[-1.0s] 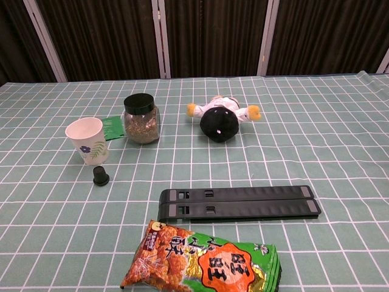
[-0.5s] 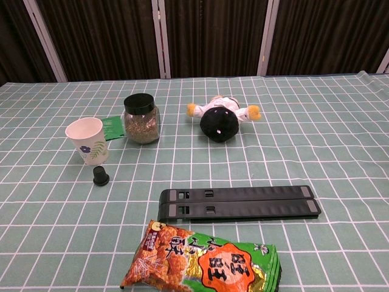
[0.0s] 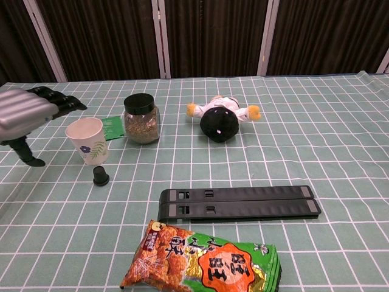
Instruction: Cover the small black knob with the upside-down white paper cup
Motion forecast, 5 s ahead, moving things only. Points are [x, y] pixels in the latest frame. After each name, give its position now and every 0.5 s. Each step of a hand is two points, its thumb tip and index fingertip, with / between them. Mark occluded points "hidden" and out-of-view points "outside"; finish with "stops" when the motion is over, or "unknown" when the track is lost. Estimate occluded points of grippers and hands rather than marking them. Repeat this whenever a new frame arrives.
white floral paper cup: [88, 141] [88, 141] [86, 140] [78, 137] [69, 132] [64, 144] [63, 145] [63, 147] [63, 148] [59, 148] [73, 132]
glass jar with black lid: [142, 119] [142, 119] [150, 118] stops
five-fingered robot hand: [43, 164]/[86, 108] [72, 163]/[115, 114] [83, 159]/[125, 122] [76, 152]/[92, 129] [75, 145]/[78, 120] [67, 152]/[79, 116] [55, 154]/[90, 101] [58, 171]/[100, 127] [58, 172]/[93, 137] [62, 164]/[86, 136] [80, 137]/[89, 110]

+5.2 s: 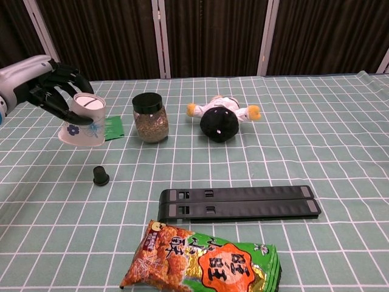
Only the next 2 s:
white floral paper cup: [84, 121] [101, 135] [104, 156] [99, 161] [97, 162]
five-fingered robot hand: [91, 121]/[92, 94] [100, 132]/[100, 108] [103, 154]/[106, 126] [72, 138]/[73, 82] outside

